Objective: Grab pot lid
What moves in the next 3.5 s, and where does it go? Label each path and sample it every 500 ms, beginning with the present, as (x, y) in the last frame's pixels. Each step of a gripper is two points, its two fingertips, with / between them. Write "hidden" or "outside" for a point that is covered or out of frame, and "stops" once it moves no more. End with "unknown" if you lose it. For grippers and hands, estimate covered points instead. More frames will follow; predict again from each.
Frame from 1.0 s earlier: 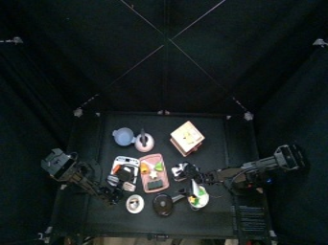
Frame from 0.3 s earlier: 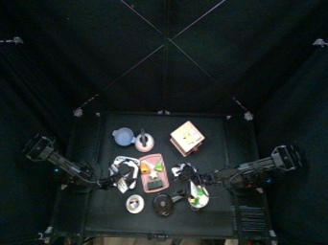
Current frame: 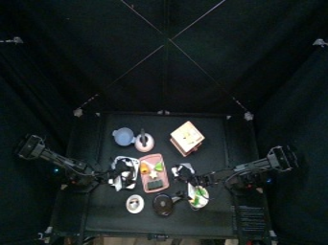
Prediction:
left gripper: (129, 165)/(133, 174) (130, 169)/(130, 179) (131, 174)/(128, 184) (134, 180)/(130, 190) (136, 184)/(132, 193) stops
right gripper: (176, 185)/(175, 173) (169, 199)/(169, 188) (164, 208)/(164, 197) (163, 210)/(162, 198) (162, 209)/(162, 198) (162, 207)/(162, 198) (162, 206)/(162, 200) (162, 205)/(162, 201)

